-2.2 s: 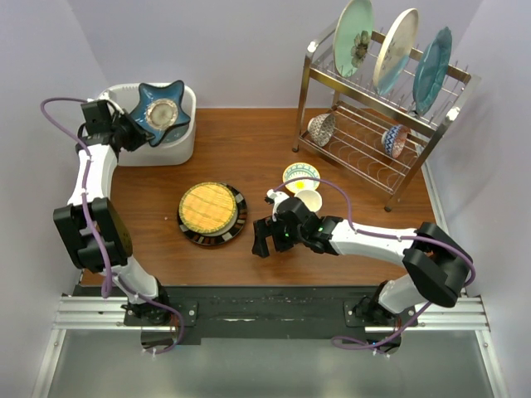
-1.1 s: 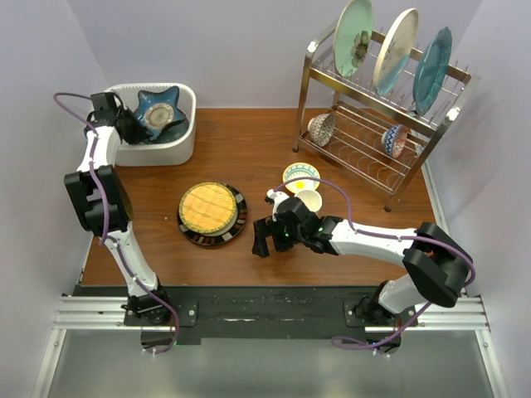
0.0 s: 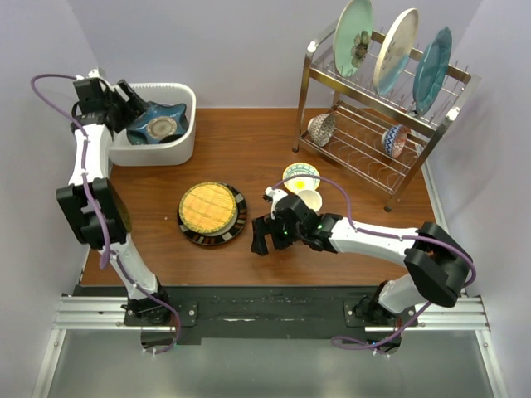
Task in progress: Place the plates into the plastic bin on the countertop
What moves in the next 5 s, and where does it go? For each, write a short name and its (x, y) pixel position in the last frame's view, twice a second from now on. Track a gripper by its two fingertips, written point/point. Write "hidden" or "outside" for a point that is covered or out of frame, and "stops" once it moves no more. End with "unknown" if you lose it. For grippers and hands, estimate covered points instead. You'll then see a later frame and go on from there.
yellow woven plate: (207, 207) (207, 207) (207, 207) (207, 207) (207, 207) (204, 205) (215, 200) (224, 196) (226, 196) (222, 196) (221, 194)
white mug: (308, 203) (308, 204) (307, 205) (306, 208) (305, 210) (305, 210) (315, 216) (338, 234) (345, 240) stops
robot's left gripper: (133, 120)/(150, 106) (152, 136)/(170, 124) (172, 175)/(191, 166) (174, 201)/(193, 192) (175, 209)/(194, 200) (170, 212)/(191, 203) (164, 210)/(184, 201) (173, 213)/(192, 203) (184, 208)/(198, 200) (190, 206)/(201, 199) (201, 200)/(202, 200)
robot's right gripper: (252, 249)/(275, 239) (241, 237)/(264, 227) (235, 227)/(256, 220) (238, 217)/(251, 217) (230, 214)/(240, 215) (226, 212)/(227, 213) (243, 204)/(244, 204) (250, 198)/(251, 199) (249, 200)/(250, 200) (244, 198)/(245, 199) (243, 197)/(244, 198)

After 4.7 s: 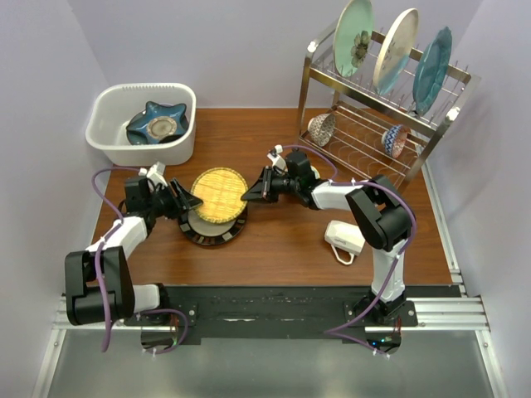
yellow woven plate: (220, 195) (221, 194) (217, 189) (213, 174) (209, 157) (195, 138) (183, 124) (173, 114) (160, 107) (160, 116) (163, 119)
robot's left gripper: (194, 206)/(202, 201) (203, 199)/(203, 199) (199, 195)/(199, 195) (195, 178)/(195, 178) (191, 163)/(191, 163) (176, 140)/(176, 140) (167, 130)/(167, 130) (158, 120)/(158, 120) (143, 114)/(143, 114) (146, 125)/(146, 125) (137, 128)/(147, 113)
robot's right gripper: (243, 198)/(243, 198) (240, 196)/(247, 201) (239, 193)/(252, 199) (242, 197)/(256, 202) (242, 198)/(257, 203) stops

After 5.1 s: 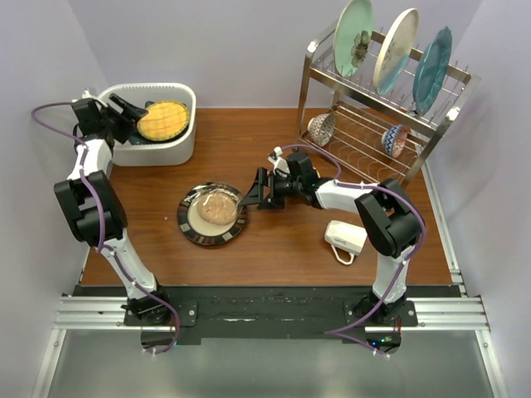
clear glass plate: (216, 206) (216, 206) (216, 206) (216, 206) (216, 206) (219, 207) (223, 207) (222, 207) (223, 199) (222, 183) (219, 166)
robot's left gripper: (135, 128)/(146, 111) (126, 116)/(141, 99) (153, 150)/(170, 137) (178, 190)/(195, 179) (192, 208)/(208, 199) (200, 213)/(210, 207) (209, 212)/(209, 212) (206, 213)/(206, 213) (204, 203)/(204, 203) (201, 190)/(201, 190) (198, 172)/(198, 172)

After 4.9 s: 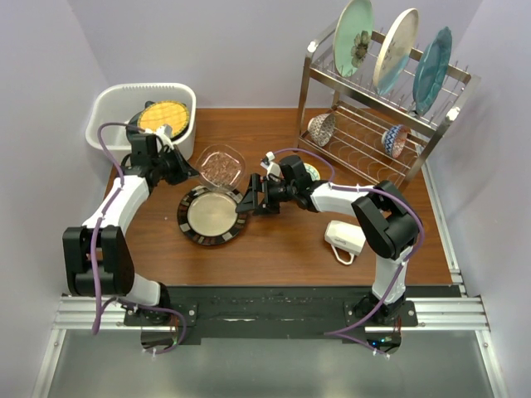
clear glass plate: (220, 167) (214, 152) (203, 136) (190, 121) (176, 113) (166, 115) stops
robot's left gripper: (198, 174)/(198, 174) (194, 159)/(194, 159) (182, 143)/(182, 143) (168, 129)/(168, 129) (158, 122)/(158, 122) (149, 124)/(149, 124) (139, 131)/(153, 117) (130, 122)/(149, 107) (151, 162)/(170, 149) (167, 204)/(187, 191) (173, 213)/(190, 202)

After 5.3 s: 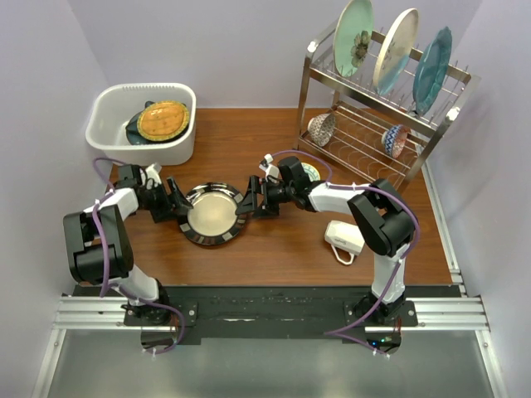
black-rimmed cream plate: (212, 214) (214, 214) (222, 211) (220, 208) (213, 201) (208, 186) (207, 172) (204, 158) (202, 145) (195, 136) (179, 127)
robot's left gripper: (177, 216)/(192, 206) (186, 215)/(192, 211) (194, 211)/(194, 211) (191, 204)/(191, 204) (186, 197)/(186, 197) (182, 182)/(182, 182) (178, 167)/(179, 167) (176, 155)/(176, 155) (175, 145)/(175, 145) (168, 137)/(168, 137) (150, 130)/(150, 130)
robot's right gripper: (236, 213)/(252, 216) (237, 216)/(252, 219) (237, 216)/(253, 220) (237, 216)/(253, 220) (237, 216)/(253, 220) (237, 216)/(253, 220) (237, 216)/(253, 220) (237, 216)/(253, 220) (237, 216)/(253, 220) (238, 217)/(254, 220) (242, 214)/(262, 213)

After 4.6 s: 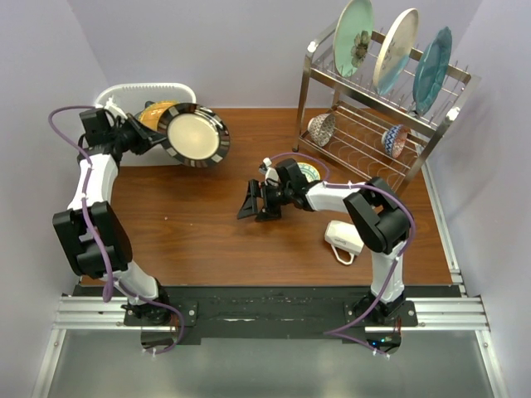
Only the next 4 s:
black-rimmed cream plate: (193, 135) (175, 124) (167, 125) (157, 123) (152, 119) (154, 119) stops
robot's left gripper: (165, 136)/(165, 136) (147, 131)/(147, 130) (140, 134)/(140, 134) (134, 138)/(134, 138) (129, 133)/(129, 133) (133, 134)/(133, 132) (131, 133)/(135, 113) (129, 132)/(136, 112) (136, 138)/(147, 120)
robot's right gripper: (238, 216)/(255, 219) (243, 213)/(264, 211) (251, 209)/(275, 202) (255, 209)/(280, 201) stops

